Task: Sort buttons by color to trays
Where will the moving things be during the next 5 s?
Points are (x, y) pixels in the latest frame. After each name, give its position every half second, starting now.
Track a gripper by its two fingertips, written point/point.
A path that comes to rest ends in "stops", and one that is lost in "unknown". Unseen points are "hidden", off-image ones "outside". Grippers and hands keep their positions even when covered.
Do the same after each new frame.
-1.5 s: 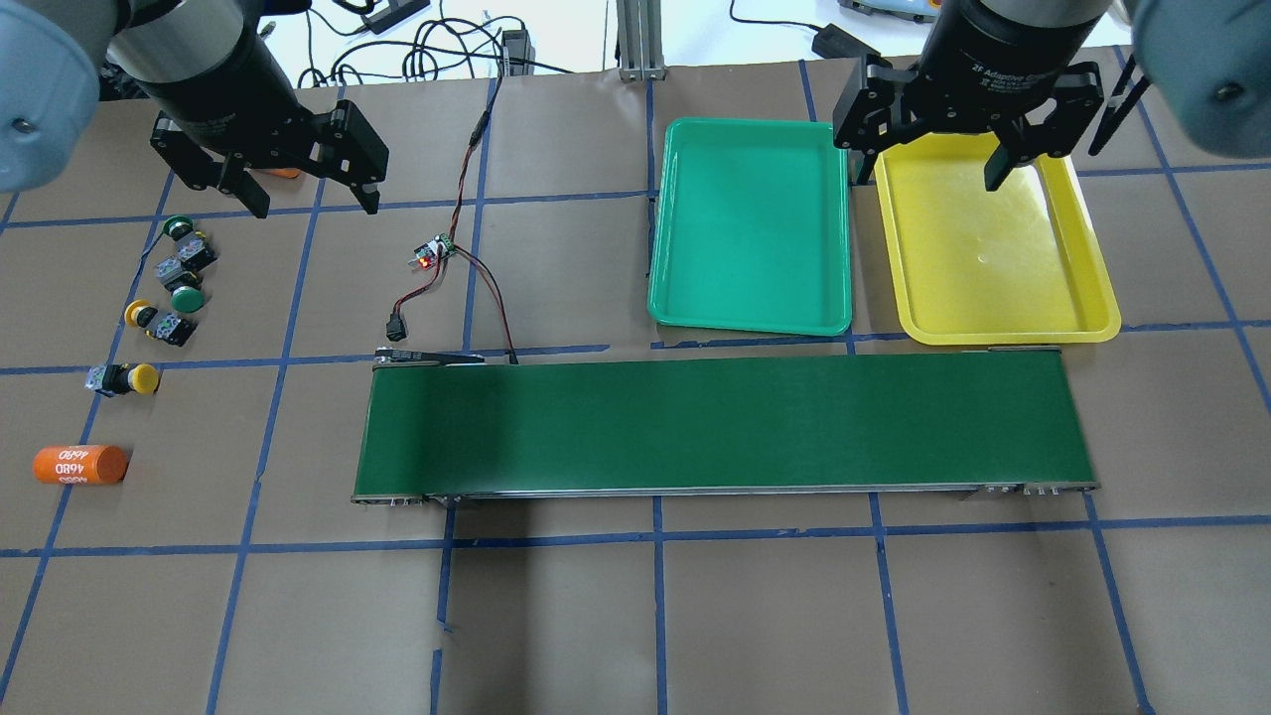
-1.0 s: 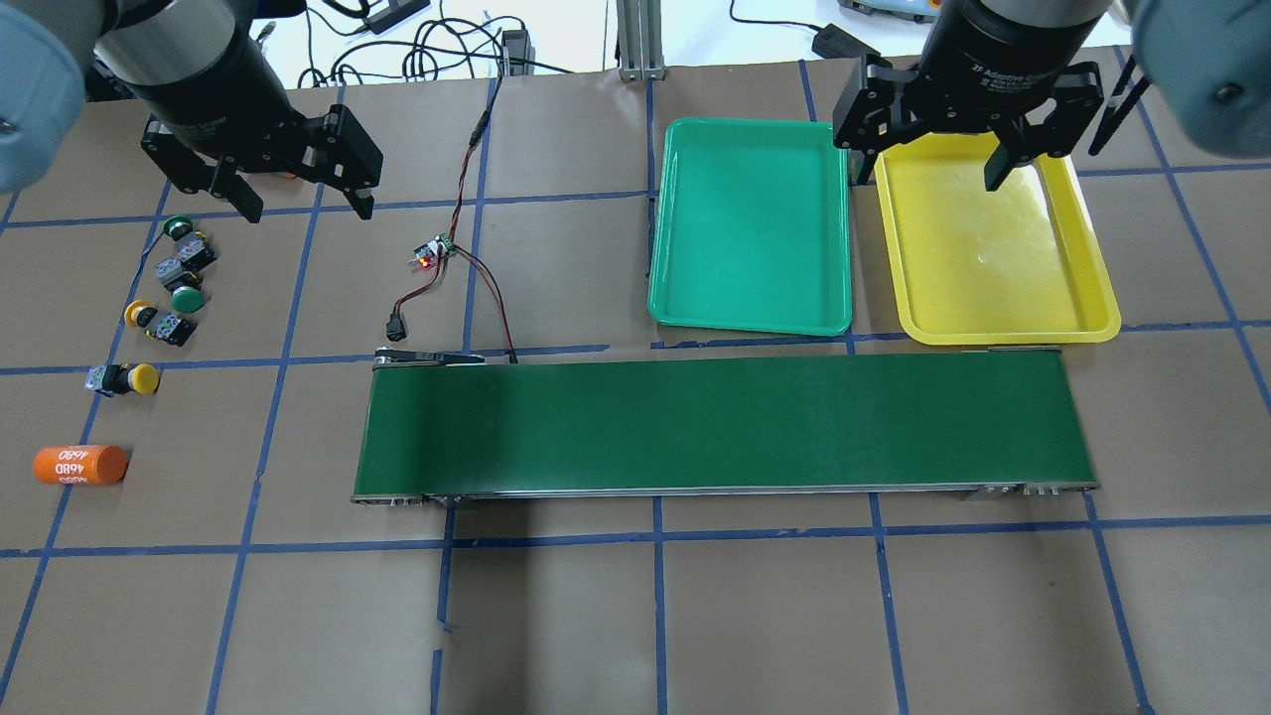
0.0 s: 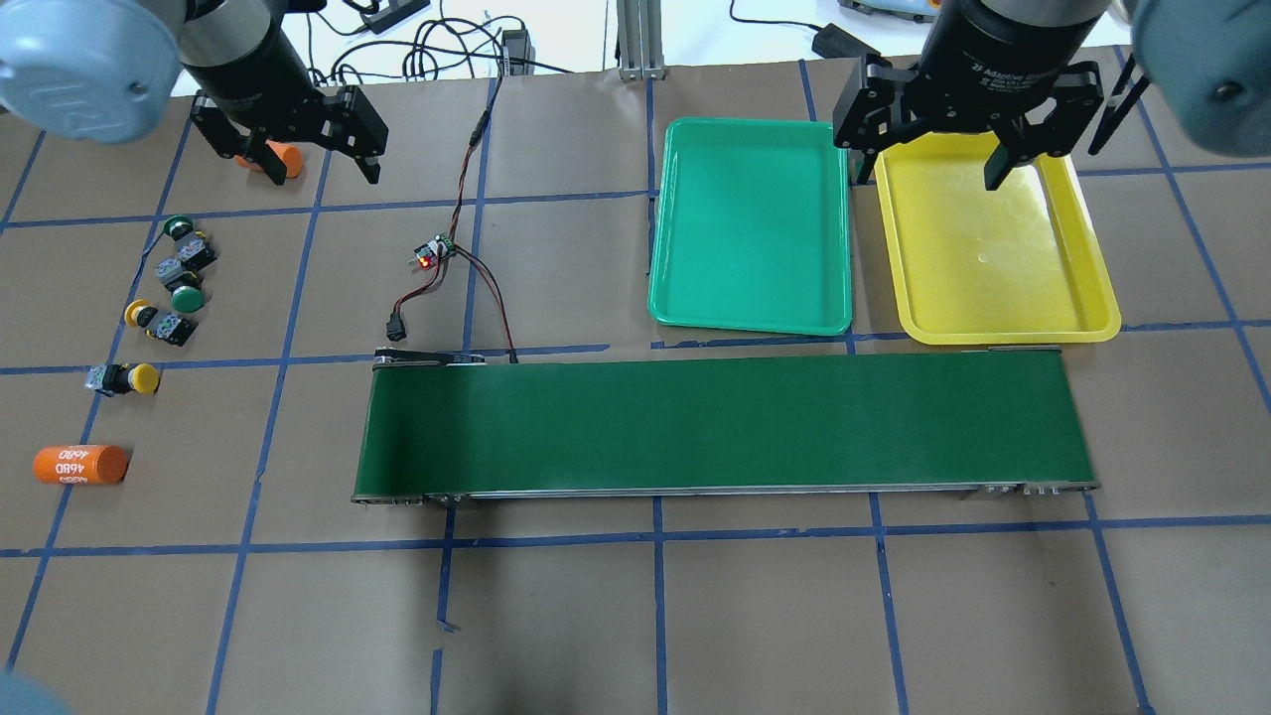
plain orange cylinder: (268, 157) (268, 157) (268, 157) (268, 157) (268, 157) (268, 157) (267, 158) (283, 184) (307, 218) (341, 264) (384, 318)
robot's left gripper: (320, 157)/(399, 157) (275, 103)/(338, 112) (254, 96)/(307, 112) (264, 111)/(314, 127) (270, 117)/(319, 132) (273, 121)/(321, 136) (278, 129)/(324, 143) (284, 135)/(327, 148) (307, 169)/(359, 172) (360, 283)/(423, 279) (413, 364)/(479, 361)

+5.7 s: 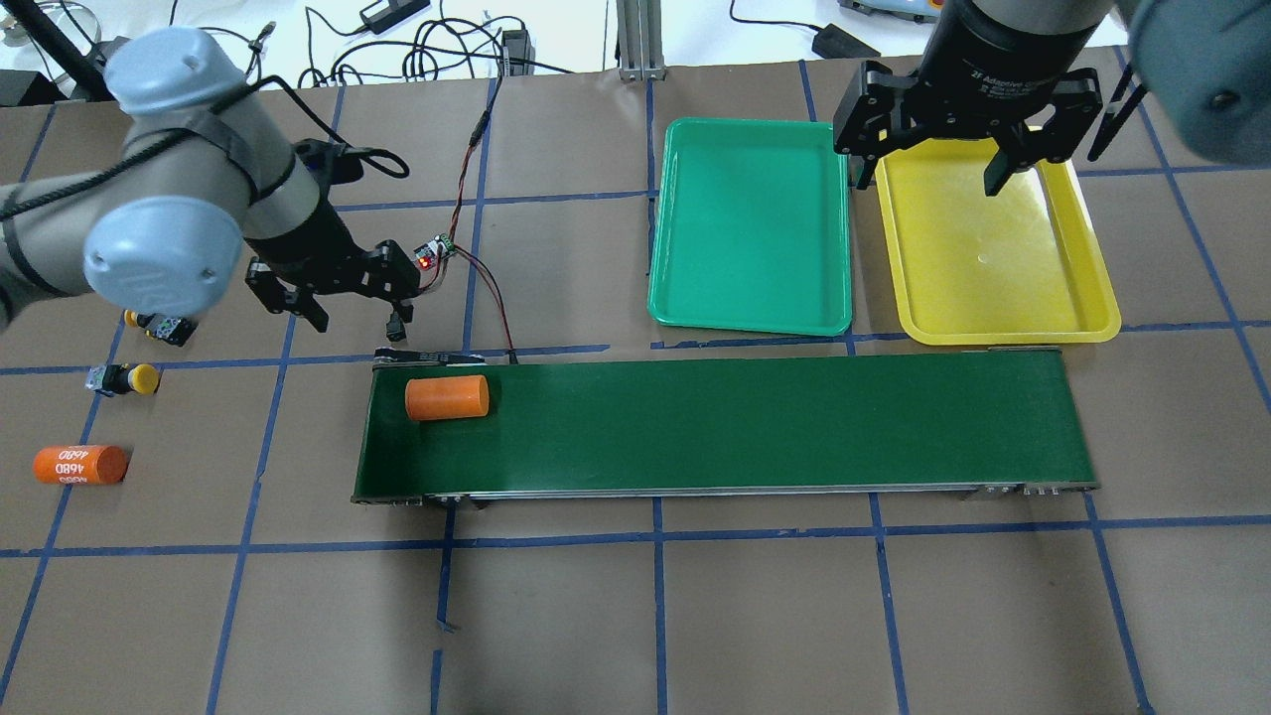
plain orange cylinder: (447, 397) (461, 407) (476, 417) (491, 416) (505, 408) (521, 409) (536, 408) (551, 407) (566, 407) (582, 407) (594, 407)
orange cylinder marked 4680: (79, 465) (79, 465) (79, 465) (79, 465) (79, 465) (73, 456) (171, 383) (269, 375) (357, 397) (446, 419) (459, 426)
robot's left gripper: (362, 301)/(434, 295) (193, 276)/(258, 273) (77, 370)/(139, 365) (84, 416)/(145, 414) (92, 422)/(151, 424) (99, 416)/(152, 421) (167, 351)/(221, 356) (343, 330)/(407, 335) (415, 356)/(480, 356) (345, 324)/(415, 324) (184, 277)/(247, 287)

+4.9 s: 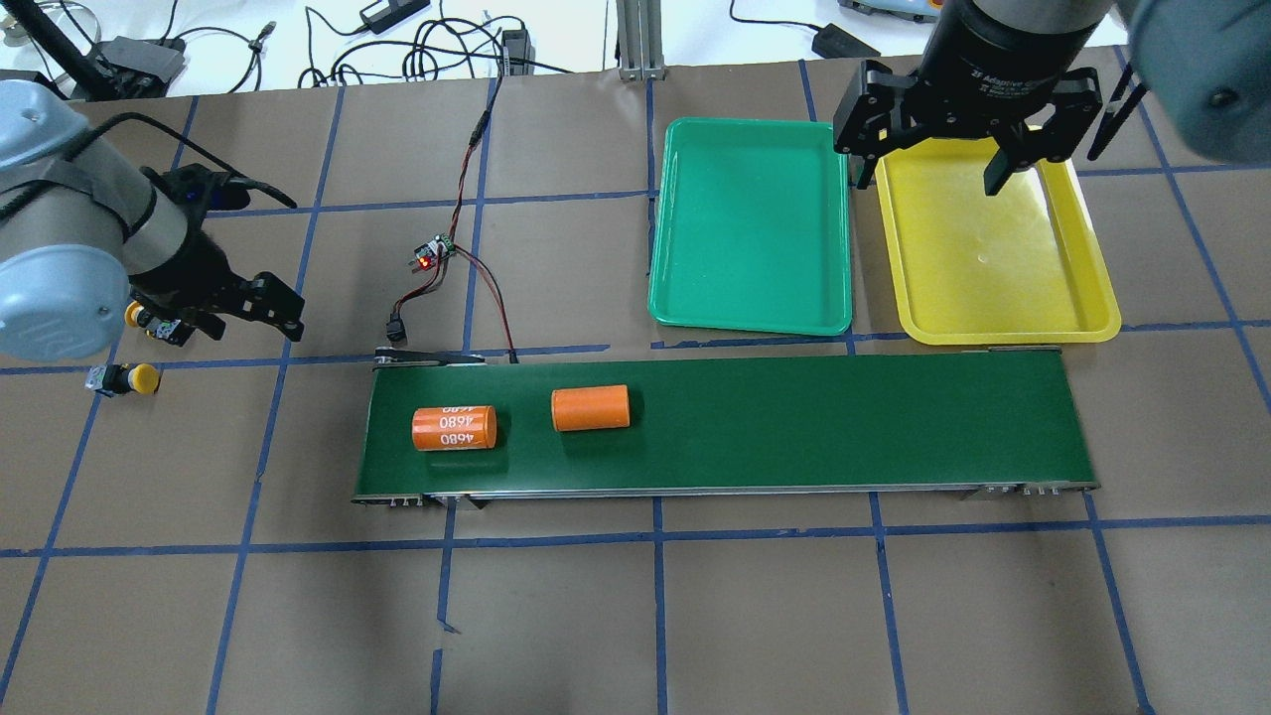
plain orange cylinder: (590, 407) (611, 407) (628, 407) (644, 406) (660, 405) (677, 405) (694, 405) (711, 405) (728, 408) (745, 412) (762, 413)
orange cylinder marked 4680: (455, 427) (476, 416) (493, 410) (508, 408) (523, 407) (540, 407) (556, 407) (572, 407) (590, 412) (606, 416) (623, 417)
yellow push button: (123, 377) (123, 377) (123, 377) (122, 378) (120, 379) (153, 370) (262, 361) (403, 389) (449, 398) (465, 401) (482, 401)
robot's left gripper: (213, 286)/(276, 294) (116, 286)/(173, 298) (129, 316)/(181, 326) (153, 337)/(202, 343) (147, 354)/(193, 358) (156, 352)/(199, 355) (304, 342)/(352, 336) (421, 376)/(474, 373) (375, 337)/(443, 337) (235, 235)/(297, 244) (165, 224)/(209, 248)

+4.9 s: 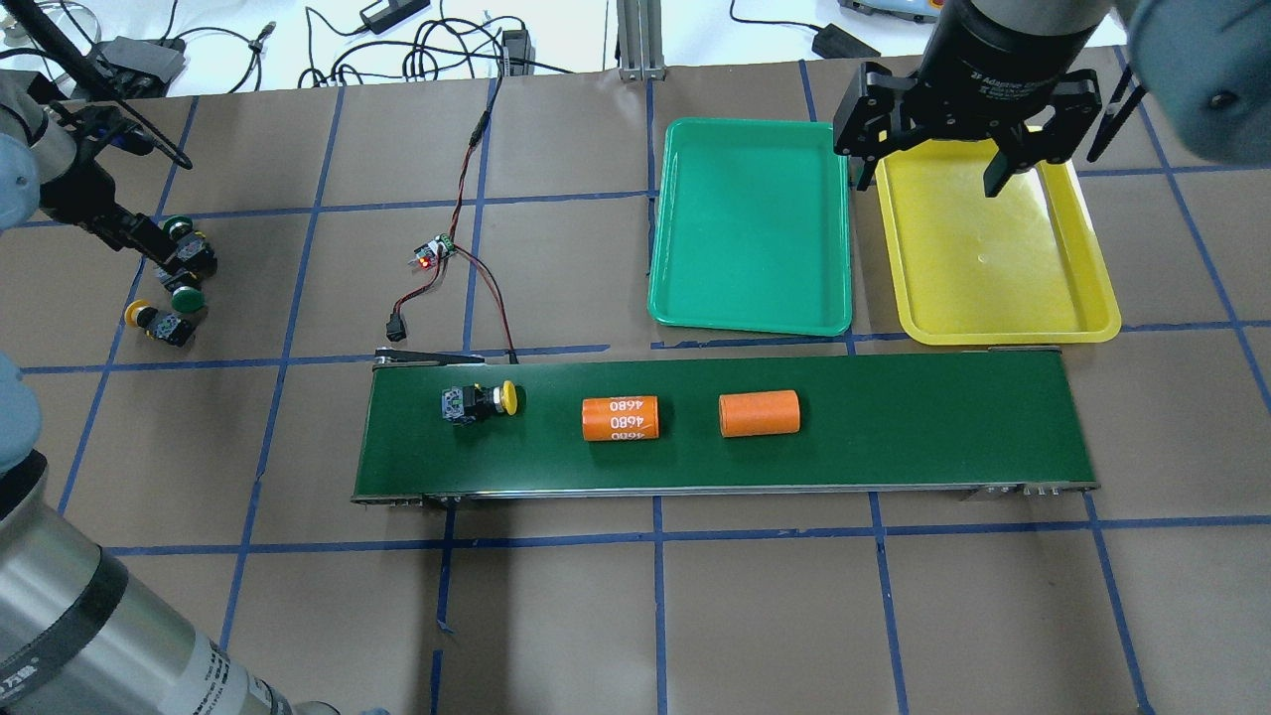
plain orange cylinder: (759, 413) (775, 413) (792, 411) (805, 411) (822, 411) (838, 411) (856, 411) (872, 410) (889, 409) (905, 409) (920, 409)
orange cylinder marked 4680: (620, 417) (638, 417) (653, 417) (666, 417) (683, 415) (699, 415) (717, 415) (733, 415) (750, 415) (766, 415) (781, 415)
yellow push button: (479, 401) (495, 401) (509, 401) (521, 401) (540, 399) (555, 399) (572, 399) (588, 399) (603, 399) (618, 399) (633, 399)
yellow push button: (159, 322) (159, 322) (159, 321) (165, 319) (169, 320) (169, 320) (175, 324) (204, 308) (268, 327) (381, 388) (427, 406)
robot's left gripper: (171, 221)/(219, 243) (175, 252)/(210, 280) (182, 279)/(216, 305) (183, 286)/(217, 310) (173, 275)/(209, 299) (190, 279)/(220, 309) (202, 284)/(225, 315) (221, 268)/(250, 289) (281, 305)/(329, 309) (390, 377)/(448, 371) (421, 385)/(490, 375)

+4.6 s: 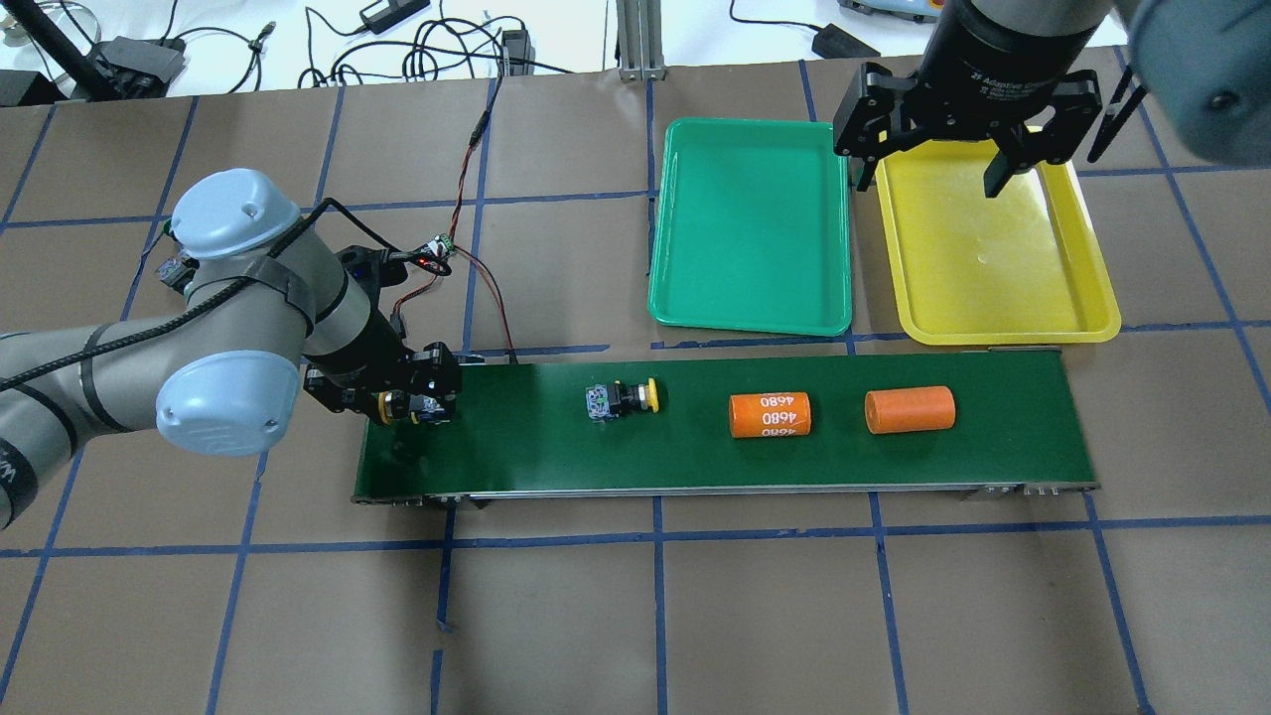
plain orange cylinder: (910, 409) (925, 408) (940, 408) (956, 407) (972, 407) (987, 407) (1003, 407) (1020, 405) (1036, 405) (1051, 405) (1069, 404)
orange cylinder marked 4680: (770, 415) (786, 414) (801, 414) (816, 413) (832, 413) (847, 412) (862, 411) (878, 411) (893, 411) (908, 411) (925, 410)
yellow push button: (622, 399) (637, 398) (652, 398) (667, 397) (682, 397) (696, 397) (711, 397) (727, 397) (742, 397) (757, 395) (772, 395)
yellow push button: (413, 405) (433, 406) (452, 407) (471, 407) (485, 407) (501, 407) (516, 407) (531, 407) (545, 407) (560, 407) (575, 406)
green push button: (187, 282) (187, 282) (187, 282) (187, 282) (187, 282) (187, 282) (187, 282) (192, 286) (201, 297) (269, 333) (363, 372)
robot's left gripper: (410, 387)/(468, 379) (418, 375)/(487, 365) (298, 267)/(364, 268) (202, 228)/(254, 243) (202, 238)/(241, 263) (202, 237)/(238, 264) (205, 238)/(239, 266) (211, 245)/(245, 272) (224, 265)/(255, 283) (281, 308)/(328, 314) (380, 354)/(436, 354)

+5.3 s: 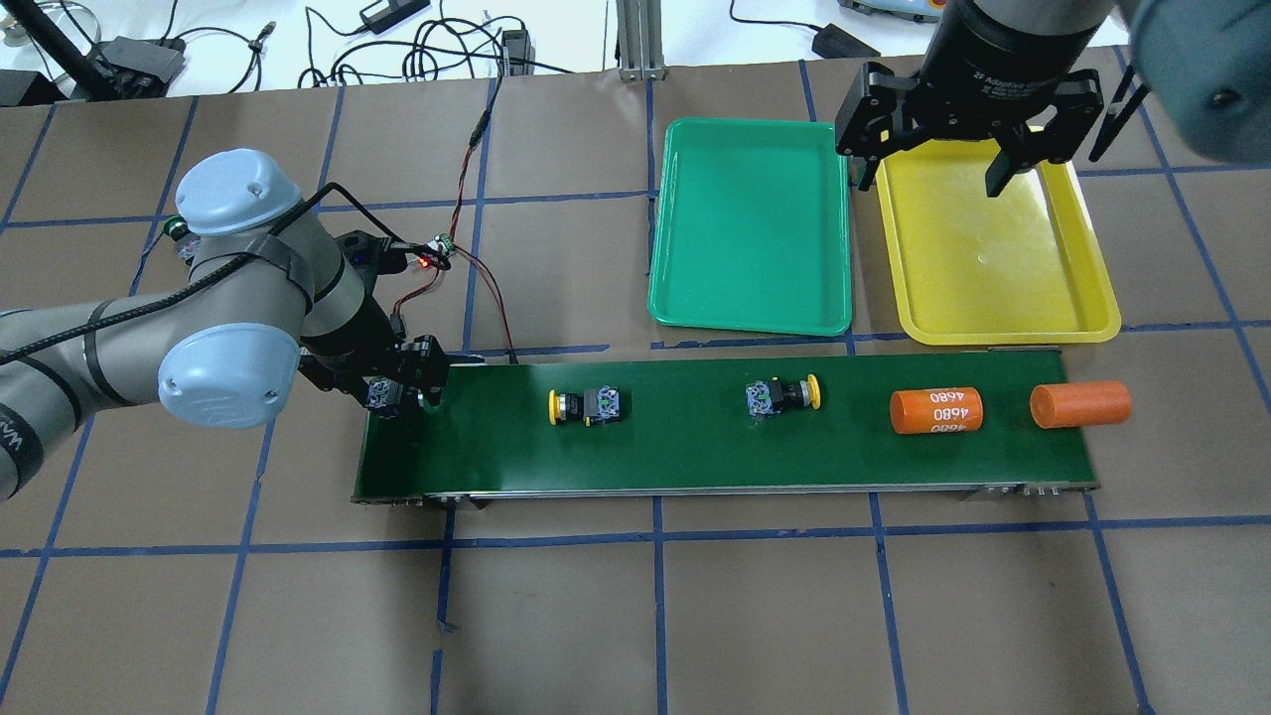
plain orange cylinder: (1080, 403) (1137, 390) (1141, 388) (1141, 387) (1140, 385) (1140, 385) (1140, 385) (1140, 385) hidden hidden hidden
orange cylinder marked 4680: (935, 409) (954, 409) (970, 409) (986, 408) (1001, 407) (1019, 407) (1036, 407) (1051, 407) (1064, 405) hidden hidden
yellow push button: (782, 395) (801, 393) (815, 393) (830, 393) (845, 393) (863, 393) (879, 392) (894, 393) (905, 393) (923, 392) (942, 391)
yellow push button: (586, 405) (602, 405) (618, 405) (633, 405) (648, 405) (664, 405) (679, 404) (693, 403) (705, 403) (722, 403) (741, 403)
green push button: (403, 393) (416, 399) (430, 399) (445, 399) (459, 399) (476, 399) (491, 399) (504, 399) (516, 399) (534, 398) (552, 397)
green push button: (189, 242) hidden hidden hidden (189, 242) (190, 244) (192, 244) (217, 260) (290, 329) (349, 367) (406, 398)
robot's left gripper: (401, 372)/(457, 371) (376, 331)/(445, 330) (280, 234)/(345, 240) (193, 170)/(246, 192) (195, 185)/(233, 215) (214, 211)/(247, 240) (220, 217)/(250, 244) (238, 239)/(277, 251) (317, 336)/(373, 335) (390, 380)/(449, 377) (386, 361)/(456, 356)
robot's right gripper: (873, 176)/(987, 184) (874, 176)/(988, 184) (875, 176)/(989, 184) (878, 176)/(992, 183) (870, 207)/(981, 214) (870, 296)/(974, 300) (873, 365)/(966, 356) (905, 395)/(985, 364) (945, 401)/(1000, 350) (945, 398)/(971, 333) (969, 398)/(979, 334)

